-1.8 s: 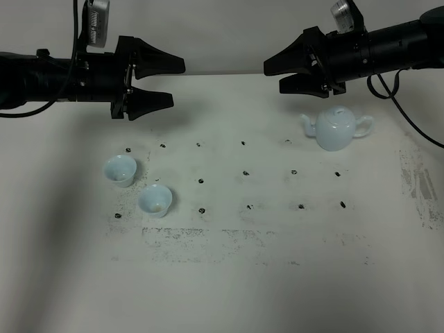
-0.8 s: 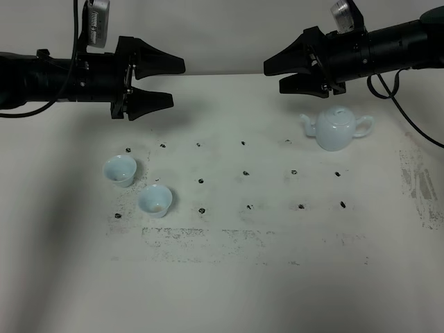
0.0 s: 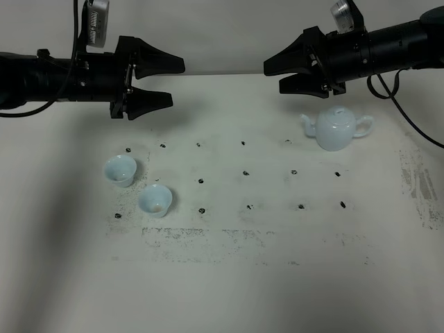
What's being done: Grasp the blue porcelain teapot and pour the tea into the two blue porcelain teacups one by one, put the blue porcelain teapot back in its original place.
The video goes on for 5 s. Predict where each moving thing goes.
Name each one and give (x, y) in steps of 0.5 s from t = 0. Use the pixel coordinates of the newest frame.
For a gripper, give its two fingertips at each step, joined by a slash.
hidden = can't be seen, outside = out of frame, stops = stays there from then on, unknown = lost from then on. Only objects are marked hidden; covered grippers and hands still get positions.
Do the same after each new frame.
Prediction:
left gripper: (184, 66)/(172, 100) (150, 56)/(135, 89) outside outside outside outside outside outside outside outside outside
right gripper: (264, 69)/(280, 87) (264, 68)/(280, 87) (264, 68)/(280, 87) (264, 67)/(280, 87) (264, 67)/(280, 87) (264, 67)/(280, 87) (264, 67)/(280, 87) (265, 68)/(279, 87) (266, 69)/(279, 86) (266, 60)/(280, 78) (266, 51)/(282, 69)

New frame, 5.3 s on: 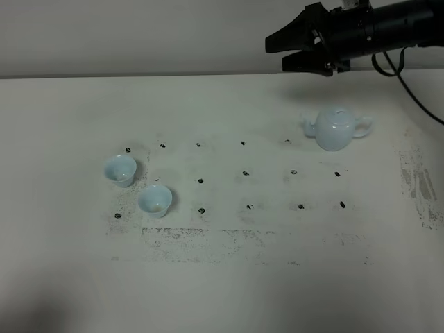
right gripper: (266, 46)/(282, 65) (315, 67)/(341, 68) (345, 101)/(375, 97) (370, 103)/(400, 101) (372, 105)/(402, 103) (388, 94)/(423, 90) (375, 102)/(409, 98) (368, 110)/(401, 107) (369, 119)/(402, 117) (369, 127)/(402, 126) (363, 133)/(395, 134)

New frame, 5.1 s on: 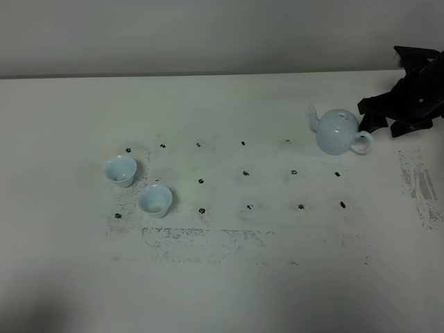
blue porcelain teapot: (339, 131) (334, 131) (334, 131) (334, 131) (334, 131) (334, 131) (334, 131) (333, 132) (332, 135) stops
right gripper: (361, 134)/(393, 136) (364, 135)/(396, 134) (377, 138)/(412, 137) (378, 143)/(413, 142) (379, 145)/(415, 144) (391, 134)/(429, 134) (381, 141)/(417, 141) (367, 148)/(401, 149) (351, 154)/(386, 154) (349, 147)/(385, 147) (341, 144)/(378, 145)

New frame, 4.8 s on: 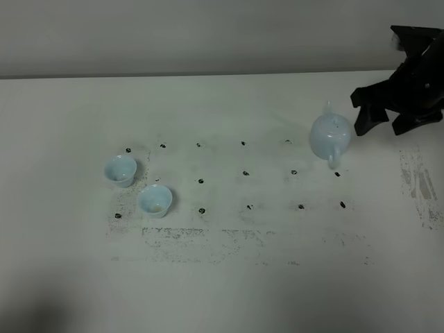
right gripper: (358, 135)/(396, 134) (318, 156)/(352, 162) (313, 156)/(346, 159) (310, 161)/(341, 164) (309, 160)/(340, 163) (312, 161)/(343, 163) (312, 160)/(343, 162) (313, 157)/(341, 158) (319, 160)/(340, 161) (325, 162)/(340, 163) (330, 162)/(338, 162)

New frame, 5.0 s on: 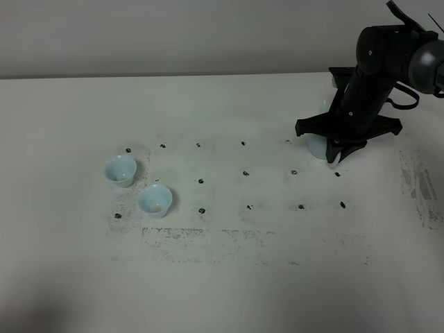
blue porcelain teapot: (328, 136) (327, 134) (333, 120) (316, 80) (272, 61) (211, 82) (180, 112) (178, 124) (171, 127) (172, 125) (175, 124)
right gripper: (330, 162)/(339, 162) (329, 160)/(337, 160) (337, 147)/(346, 146) (327, 110)/(335, 108) (291, 91)/(298, 88) (239, 103)/(243, 99) (210, 123)/(213, 118) (207, 129)/(210, 124) (200, 131)/(203, 126) (201, 129)/(204, 124) (203, 128)/(206, 123)

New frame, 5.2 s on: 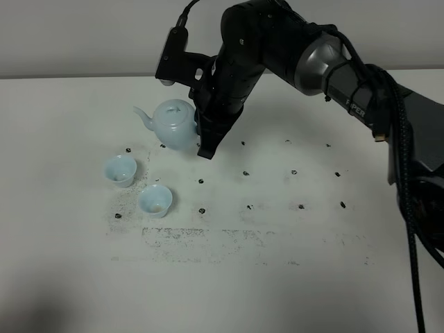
blue porcelain teapot: (175, 124) (177, 121) (160, 130) (153, 141) (153, 126) (153, 127) (153, 131) (153, 130) (150, 130) stops
right gripper: (203, 129)/(206, 124) (205, 128)/(208, 123) (188, 130)/(191, 125) (180, 134)/(182, 128) (179, 118)/(179, 113) (176, 117)/(176, 111) (173, 118)/(173, 112) (173, 116)/(173, 111) (168, 115)/(168, 110) (166, 114)/(165, 109) (165, 114)/(164, 108)

